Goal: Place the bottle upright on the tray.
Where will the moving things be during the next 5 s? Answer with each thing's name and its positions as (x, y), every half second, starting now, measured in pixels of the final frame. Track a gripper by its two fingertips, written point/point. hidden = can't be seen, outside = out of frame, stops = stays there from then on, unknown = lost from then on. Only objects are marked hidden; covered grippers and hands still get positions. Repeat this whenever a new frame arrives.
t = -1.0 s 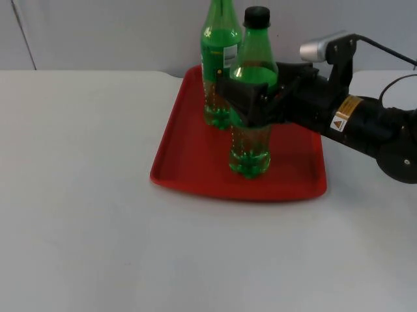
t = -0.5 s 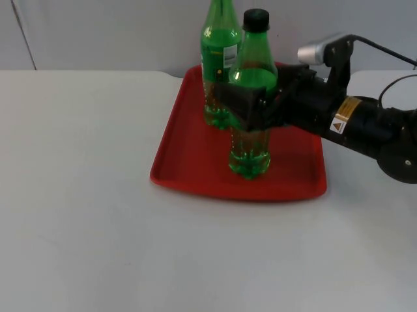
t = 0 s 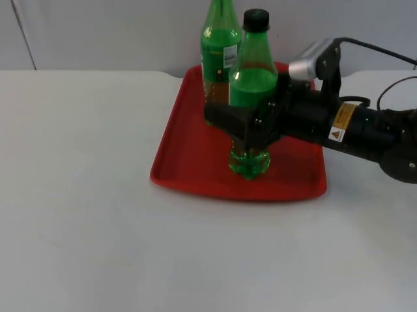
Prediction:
robot's right gripper: (214, 108)/(241, 85) (224, 111)/(253, 84) (253, 115)/(287, 90) (269, 113)/(302, 92) (297, 100)/(335, 81) outside outside stops

